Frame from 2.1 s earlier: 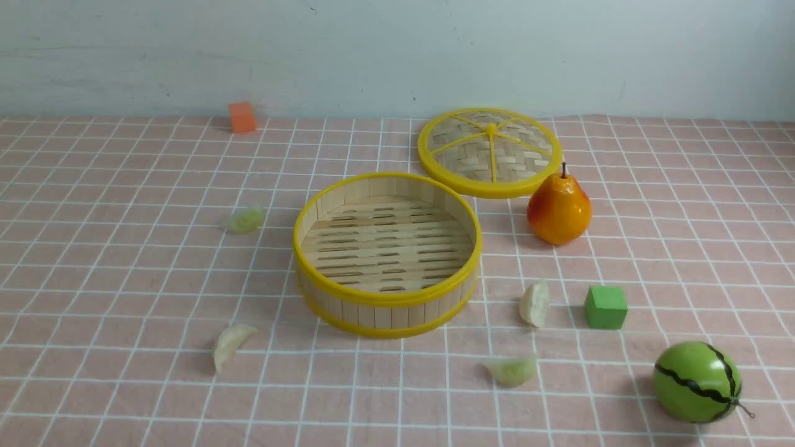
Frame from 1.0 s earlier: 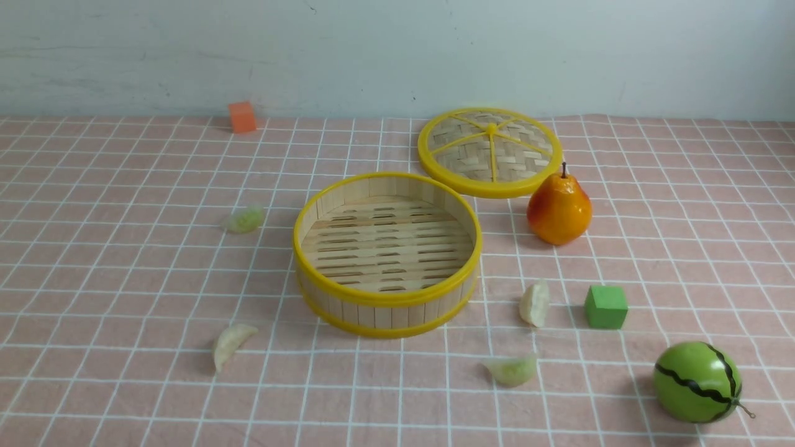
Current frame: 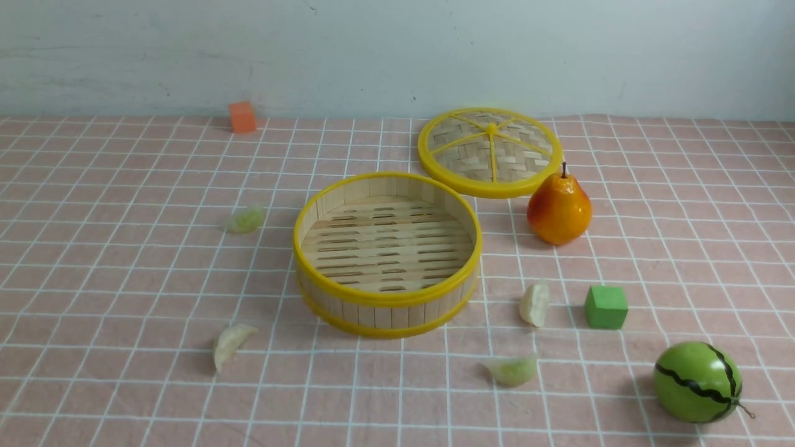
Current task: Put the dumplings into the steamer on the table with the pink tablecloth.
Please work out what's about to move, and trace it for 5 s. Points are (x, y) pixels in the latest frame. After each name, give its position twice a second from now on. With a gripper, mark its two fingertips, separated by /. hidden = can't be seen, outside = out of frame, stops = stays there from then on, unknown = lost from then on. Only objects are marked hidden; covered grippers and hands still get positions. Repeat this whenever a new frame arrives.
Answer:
white dumpling: (231, 344) (231, 344) (231, 344) (275, 295) (329, 233) (349, 257) (353, 268) stops
robot's left gripper: outside (105, 271)/(105, 271) (205, 319)/(234, 319) (228, 333)/(252, 340) (316, 221)/(333, 223) (346, 253)/(375, 257) (238, 175)/(279, 179) (236, 213)/(265, 218) (255, 225)/(255, 225) (243, 204)/(267, 203) (230, 213)/(257, 206)
robot's right gripper: outside outside (673, 431)/(674, 431) (663, 428)/(666, 427) (661, 419)/(664, 418) (660, 419)/(663, 417) (659, 413)/(663, 412) (658, 411)/(663, 409) (657, 412)/(662, 409) (656, 411)/(663, 407) (650, 415)/(658, 411)

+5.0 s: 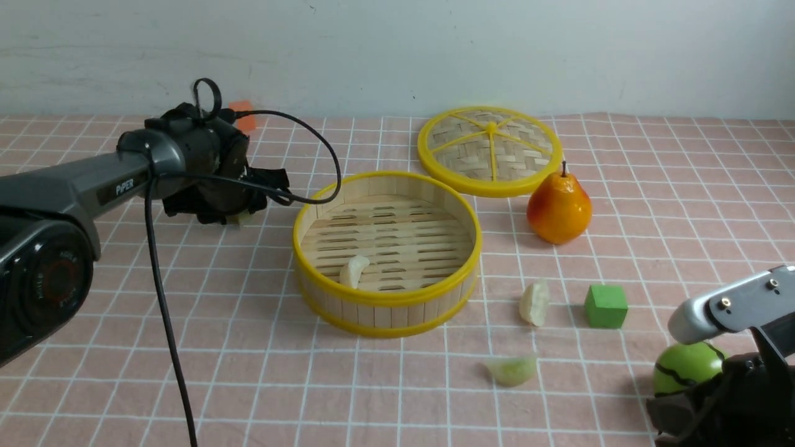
green dumpling: (240, 215) (308, 143) (349, 225) stops
white dumpling: (534, 304) (534, 304) (534, 304) (534, 304) (532, 304) (523, 301) (513, 298) (497, 286) (455, 237) (414, 187) (406, 210)
robot's left gripper: (230, 213)/(257, 206) (299, 137)/(316, 136) (341, 216)/(380, 216) (254, 17)/(264, 16) (97, 306)/(97, 306) (3, 399)/(3, 399) (11, 362)/(11, 362) stops
robot's right gripper: (650, 415)/(658, 411) (649, 413)/(658, 409) (649, 414)/(658, 409) (560, 332)/(590, 326) (508, 304)/(540, 299) (524, 293)/(542, 287) (439, 181)/(439, 181) (523, 268)/(542, 259) (507, 308)/(521, 300) (408, 191)/(423, 183) (389, 222)/(427, 200)

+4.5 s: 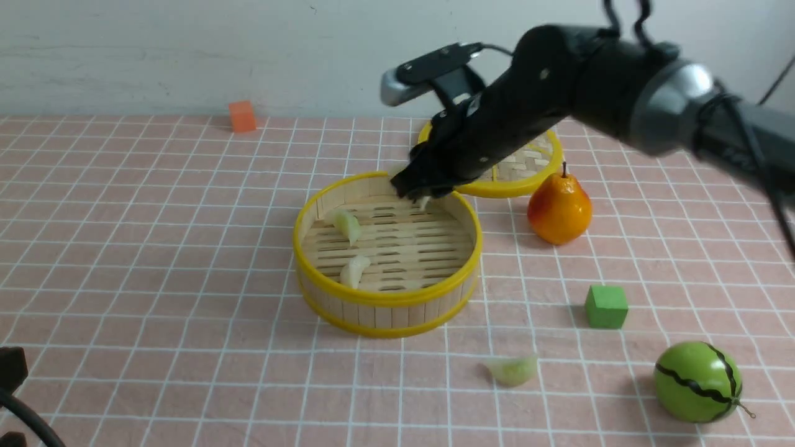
white dumpling: (414, 187) (406, 210) (400, 228) (400, 228) (400, 228) hidden hidden (400, 228) stops
green dumpling: (512, 370) (512, 370) (512, 370) (513, 363) (507, 327) (449, 292) (415, 271) stops
robot's right gripper: (408, 191)/(423, 183) (389, 222)/(427, 200) (496, 283)/(532, 255) (486, 387)/(498, 361) (468, 308)/(475, 297) (387, 271)/(397, 260) (436, 147)/(472, 118) (590, 204)/(590, 204) outside outside outside

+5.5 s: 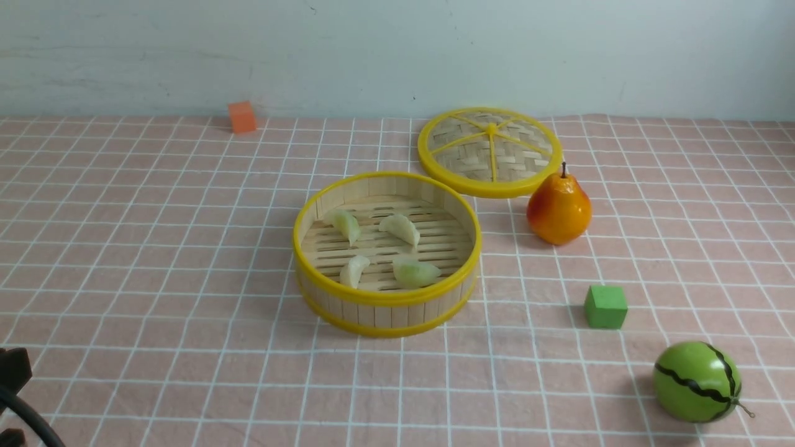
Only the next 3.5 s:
robot's left gripper: (5, 362)/(20, 363) (5, 362)/(20, 363) outside outside stops

